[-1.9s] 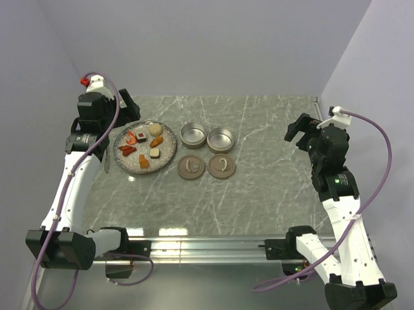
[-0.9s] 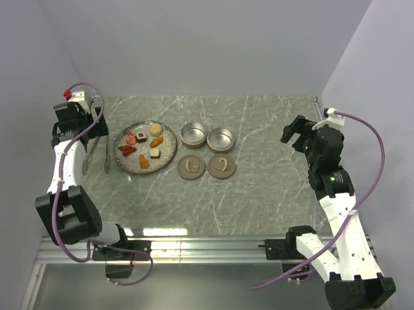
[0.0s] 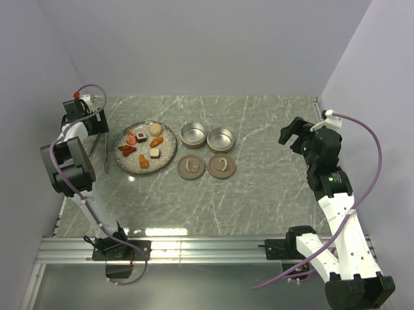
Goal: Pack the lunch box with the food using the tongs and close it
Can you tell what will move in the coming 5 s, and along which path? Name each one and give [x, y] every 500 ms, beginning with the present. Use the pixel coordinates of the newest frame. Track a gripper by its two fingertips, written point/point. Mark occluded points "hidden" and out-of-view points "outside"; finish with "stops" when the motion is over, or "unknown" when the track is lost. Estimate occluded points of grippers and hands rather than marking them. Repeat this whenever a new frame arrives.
metal tongs: [101, 145] [101, 145] [101, 145] [101, 145] [102, 145] [98, 144] [87, 126] [98, 113] [123, 102] [129, 104] [134, 112]
robot's left gripper: [89, 132]/[107, 129] [89, 133]/[107, 130] [97, 132]/[114, 130] [97, 135]/[114, 132] [98, 138]/[110, 135] [94, 136]/[100, 134] [76, 109]/[83, 107] [91, 98]/[97, 97] [117, 90]/[124, 88] [122, 90]/[131, 88] [124, 102]/[134, 100]
robot's right gripper: [283, 129]/[305, 137] [280, 132]/[302, 140] [279, 132]/[300, 140] [279, 131]/[301, 139] [279, 131]/[301, 140] [279, 131]/[301, 139] [279, 126]/[301, 134] [278, 121]/[300, 129] [280, 120]/[303, 128] [284, 121]/[307, 129] [284, 122]/[307, 130]

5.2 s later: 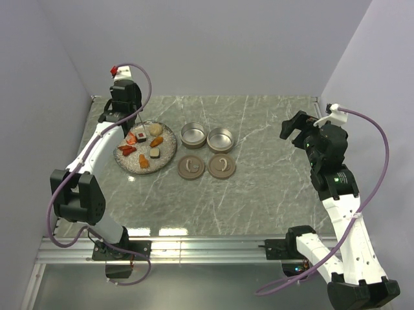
metal tongs: [136, 116] [137, 119] [137, 118] [150, 103] [192, 97] [193, 107] [192, 115] [185, 111] [152, 90] [149, 105] [150, 114]
sushi roll with red centre: [141, 137] [141, 137] [141, 137] [155, 123] [196, 119] [195, 128] [193, 135] [191, 138] stops
robot's left gripper: [125, 103]/[135, 102] [128, 106]/[137, 105] [130, 105]/[137, 104] [136, 82]/[143, 82] [188, 84]/[195, 85] [189, 92]/[195, 93] [187, 101]/[195, 102] [184, 96]/[193, 97] [141, 78]/[151, 77] [142, 91]/[152, 90] [142, 102]/[153, 101]
robot's right gripper: [284, 122]/[307, 130] [285, 122]/[308, 130] [285, 122]/[308, 130] [285, 122]/[308, 130] [288, 125]/[311, 134] [293, 127]/[317, 136] [289, 128]/[313, 136] stops

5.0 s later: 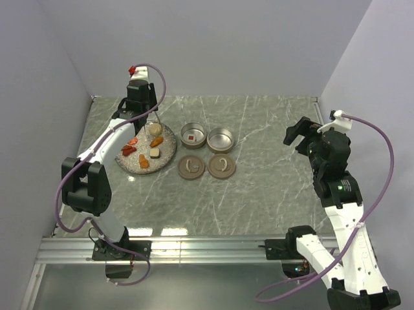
metal tongs: [150, 115] [152, 114] [151, 114] [149, 110] [182, 113] [199, 113] [219, 117] [219, 117] [205, 113] [157, 130] [147, 137]
round beige bun: [155, 129] [155, 129] [155, 129] [155, 123] [185, 128] [201, 129] [219, 134] [219, 138] stops
robot's left gripper: [142, 102]/[153, 101] [145, 101]/[153, 100] [146, 99]/[153, 99] [145, 94]/[151, 94] [181, 94]/[187, 94] [199, 96]/[204, 97] [218, 102]/[223, 103] [215, 101]/[225, 104] [203, 96]/[211, 98] [149, 116]/[158, 116] [141, 125]/[150, 124]

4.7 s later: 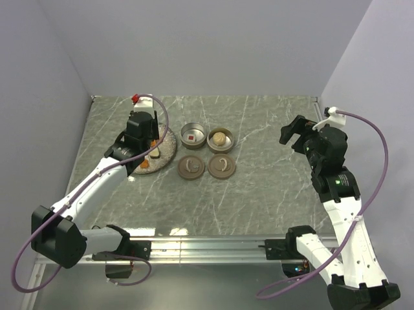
metal tongs: [149, 136] [146, 138] [145, 138] [147, 138] [149, 137] [150, 137] [153, 130] [172, 119] [194, 116] [194, 117] [188, 114]
sushi roll with pale top: [155, 153] [155, 153] [155, 153] [155, 153] [155, 153] [155, 153] [158, 146] [176, 136] [195, 134] stops
robot's left gripper: [145, 124]/[153, 124] [141, 125]/[151, 124] [138, 123]/[148, 123] [142, 121]/[152, 120] [145, 120]/[154, 120] [146, 121]/[155, 121] [147, 120]/[154, 120] [175, 90]/[182, 91] [192, 99]/[198, 100] [191, 97]/[199, 99] [190, 95]/[199, 97]

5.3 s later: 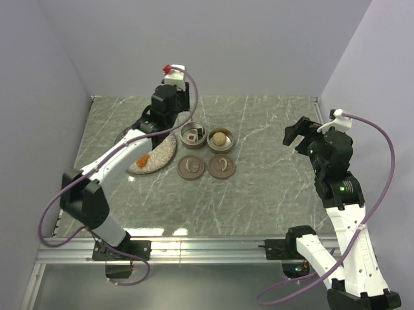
metal tongs: [184, 111] [171, 117] [159, 122] [153, 126] [154, 126] [157, 120] [171, 111] [188, 112] [187, 112] [187, 112] [166, 119]
orange chicken wing: hidden hidden hidden [157, 141] [157, 142] [161, 137] [175, 129] [191, 131] [189, 131] [188, 135] [188, 135]
robot's left gripper: [178, 92]/[187, 93] [143, 101]/[154, 102] [147, 107]/[156, 110] [151, 109]/[160, 112] [153, 110]/[159, 112] [152, 102]/[158, 103] [179, 87]/[185, 89] [186, 93]/[191, 94] [184, 93]/[190, 95] [182, 93]/[191, 95] [160, 101]/[169, 102]

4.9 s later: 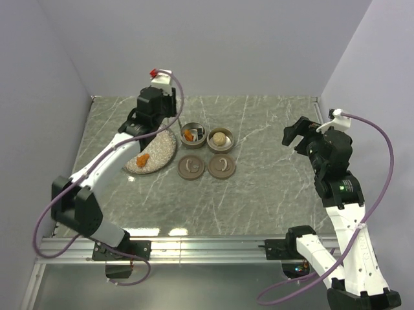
metal tongs: [171, 116] [138, 138] [132, 146] [135, 138] [140, 120] [192, 116] [213, 119] [217, 120] [216, 119] [193, 115] [144, 110]
orange fried nugget: [142, 160] [142, 160] [142, 160] [146, 150] [153, 133] [201, 133] [218, 137] [221, 140] [222, 143] stops
robot's left gripper: [167, 99]/[175, 100] [124, 123]/[135, 122] [124, 137]/[135, 136] [128, 134]/[134, 134] [132, 108]/[138, 108] [198, 101]/[203, 103] [214, 104]/[219, 106] [216, 107]/[221, 109] [215, 104]/[223, 107] [193, 98]/[202, 100] [126, 105]/[137, 104]

